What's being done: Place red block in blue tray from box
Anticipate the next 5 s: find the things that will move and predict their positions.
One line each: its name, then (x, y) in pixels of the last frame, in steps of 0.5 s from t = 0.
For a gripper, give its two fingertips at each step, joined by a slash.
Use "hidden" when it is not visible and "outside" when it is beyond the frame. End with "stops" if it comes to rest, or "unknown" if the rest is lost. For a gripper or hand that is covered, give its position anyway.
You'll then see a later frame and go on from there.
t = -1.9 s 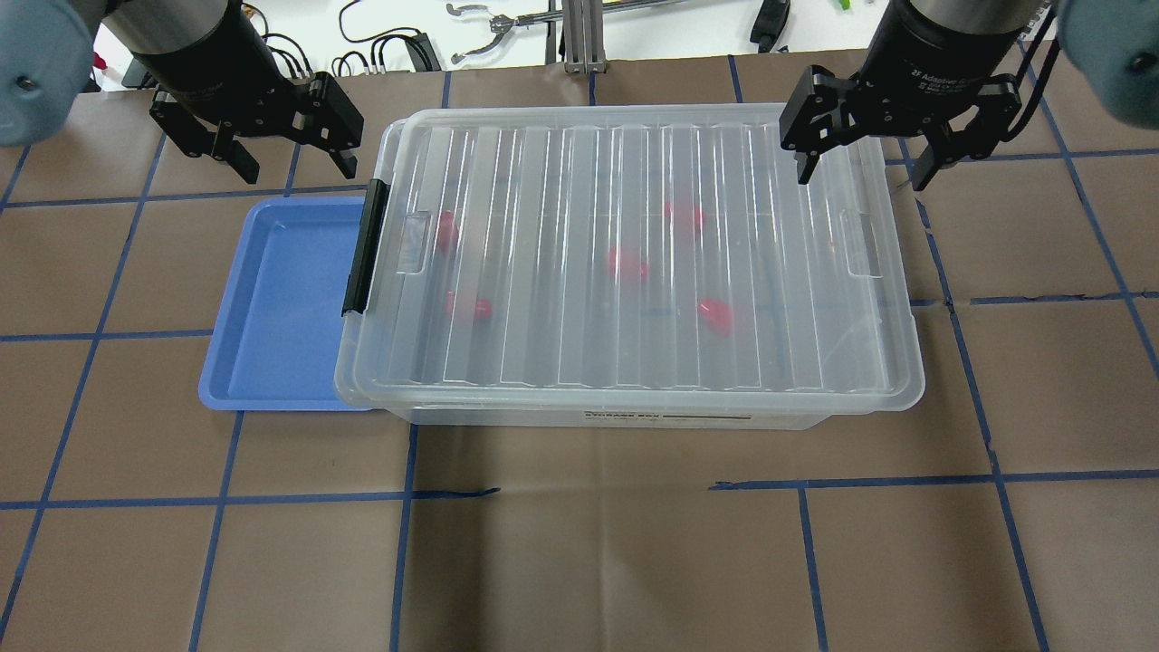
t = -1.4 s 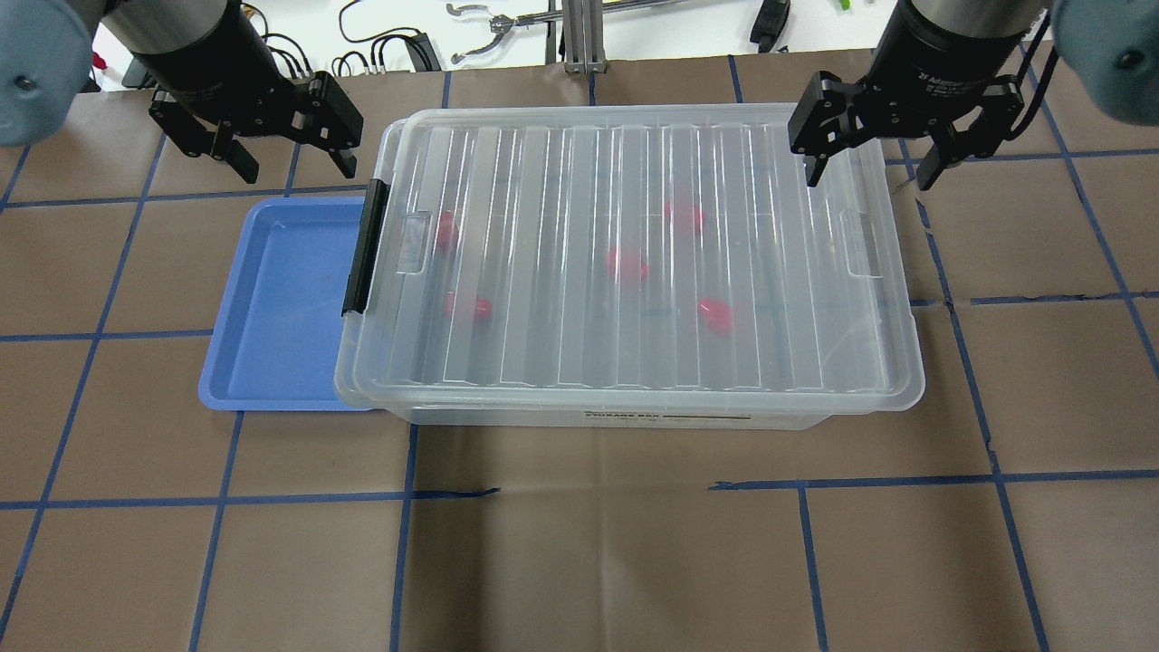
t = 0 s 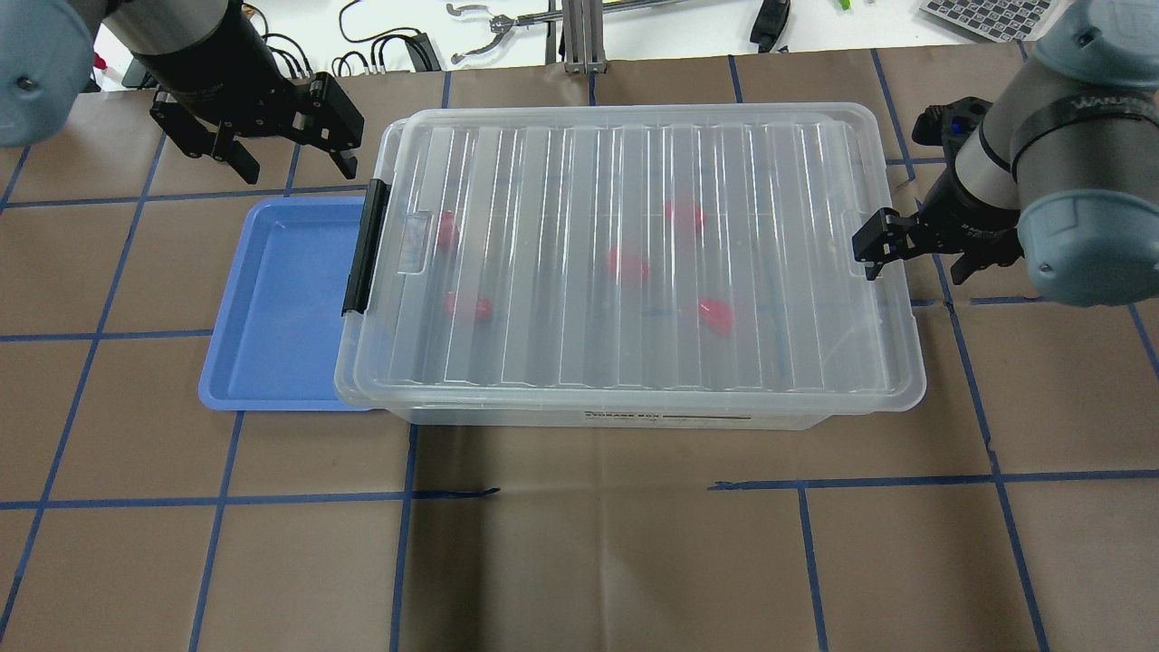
clear plastic box lid: (637, 254) (656, 254) (678, 254) (719, 254) (758, 255) (791, 254) stops
robot's left gripper: (260, 177)/(350, 171) (261, 177)/(350, 171) (261, 177)/(351, 171) (261, 176)/(350, 171) (262, 177)/(352, 171) (272, 182)/(360, 175) (271, 184)/(358, 182) (283, 178)/(361, 197) (320, 201)/(376, 242) (368, 220)/(400, 276) (410, 261)/(431, 321)
robot's right gripper: (872, 272)/(952, 276) (892, 271)/(971, 274) (920, 270)/(1000, 272) (967, 273)/(1047, 274) (1009, 278)/(1090, 279) (1042, 276)/(1125, 275) (1059, 241)/(1148, 241) (991, 175)/(1087, 175) (856, 147)/(958, 153) (793, 162)/(897, 169) (789, 167)/(892, 173)

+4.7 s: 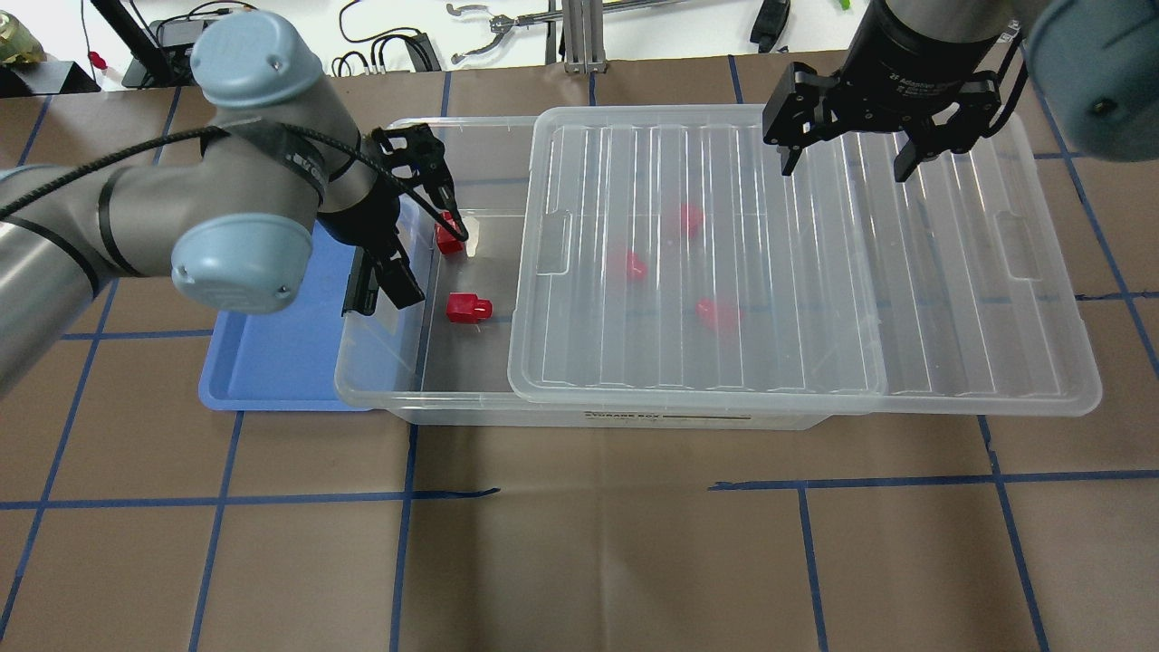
red block: (469, 308) (469, 308) (469, 308) (469, 308) (469, 308) (469, 308) (468, 301) (453, 276) (433, 254) (383, 240) (309, 239)
robot's left gripper: (390, 237)/(415, 297) (424, 271)/(442, 330) (440, 274)/(450, 333) (449, 261)/(453, 319) (454, 270)/(457, 326) (459, 284)/(461, 333) (464, 299)/(464, 320) (447, 265)/(448, 288) (423, 249)/(424, 274) (378, 236)/(380, 262) (295, 227)/(295, 254)

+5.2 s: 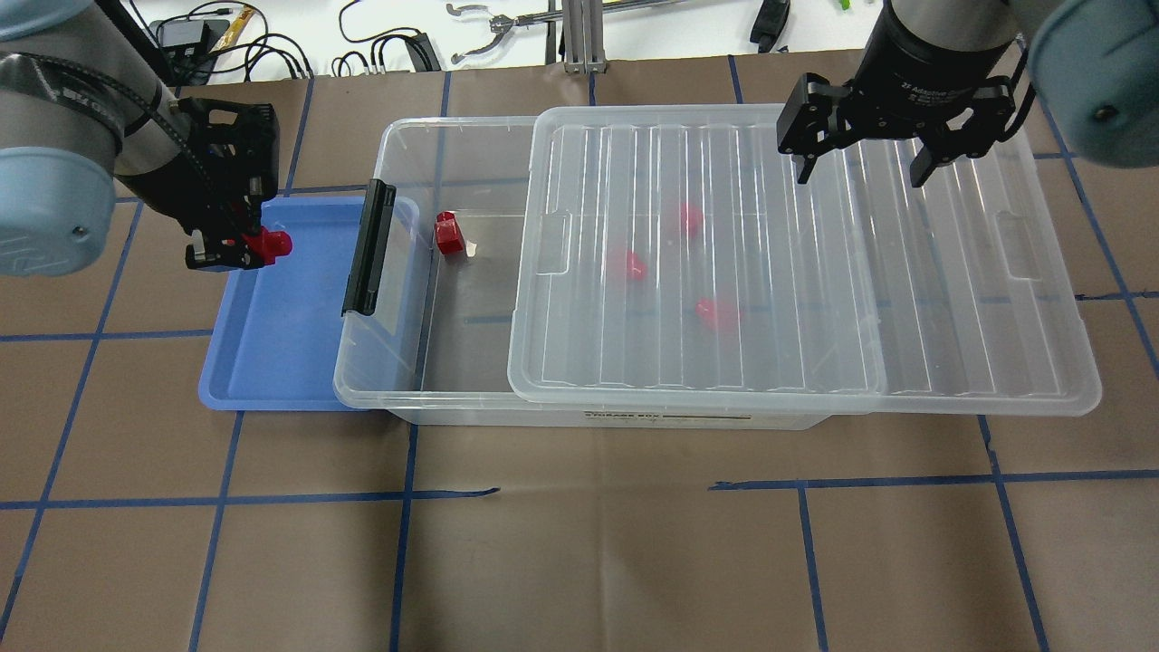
red block: (264, 244) (277, 271) (290, 290) (301, 292) (309, 300) stops
robot's left gripper: (258, 239)/(258, 266) (261, 271)/(258, 296) (288, 281)/(284, 304) (296, 284)/(293, 306) (304, 289)/(300, 311) (306, 269)/(298, 318) (289, 212)/(283, 269) (293, 162)/(295, 225) (303, 123)/(347, 175) (280, 132)/(354, 156) (268, 151)/(353, 157)
robot's right gripper: (805, 174)/(909, 178) (805, 174)/(909, 179) (819, 171)/(923, 175) (835, 169)/(938, 174) (837, 169)/(939, 174) (838, 169)/(941, 174) (848, 167)/(951, 168) (972, 157)/(1078, 161) (1102, 189)/outside (1134, 226)/outside (1125, 256)/outside

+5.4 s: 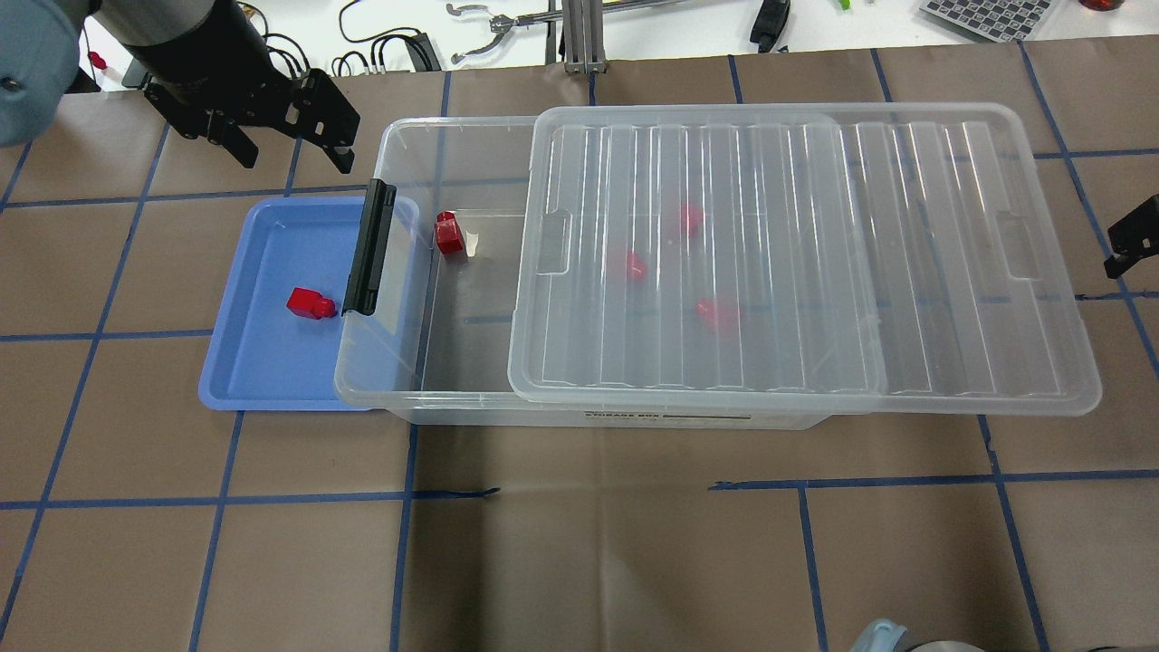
clear plastic box lid: (793, 254) (793, 254) (786, 253) (757, 252) (721, 252) (684, 252) (656, 253) (638, 254) (626, 254) stops
robot's right gripper: (1114, 271)/outside (1091, 284)/outside (1064, 287)/(1146, 297) (1031, 280)/(1110, 290) (989, 281)/(1064, 289) (948, 282)/(1022, 290) (922, 285)/(995, 293) (894, 283)/(966, 292) (907, 258)/(982, 264) (892, 221)/(980, 224) (831, 196)/(933, 202)

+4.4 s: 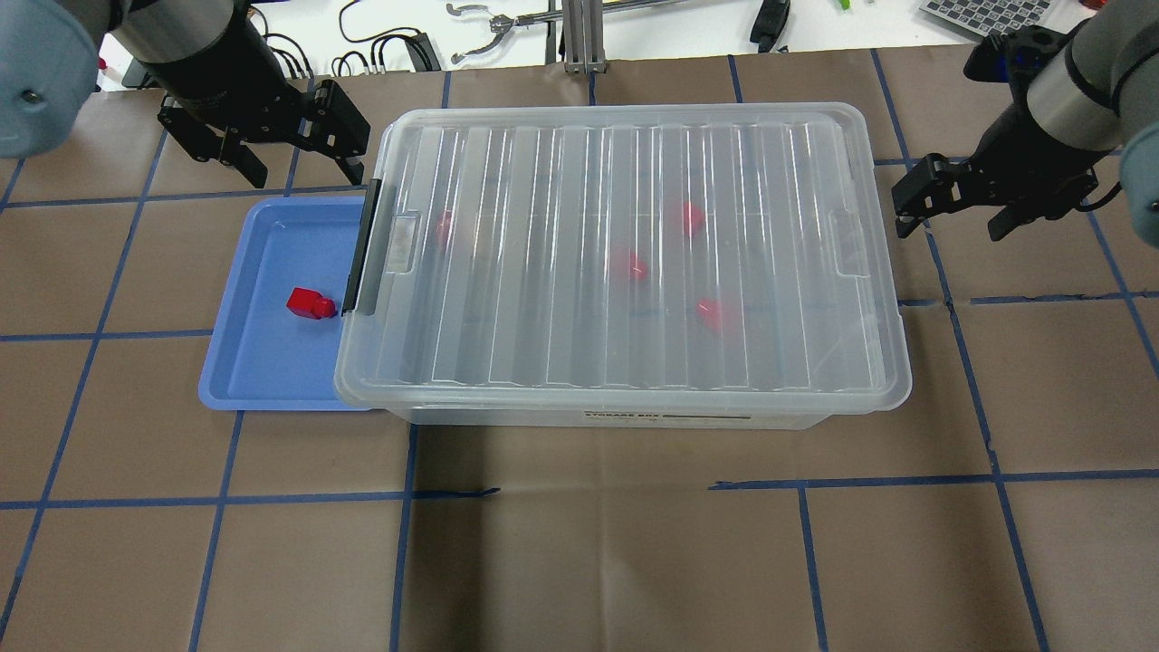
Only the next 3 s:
robot's right gripper: (902, 229)/(987, 233) (845, 196)/(946, 202) (811, 196)/(919, 198) (809, 191)/(918, 193) stops

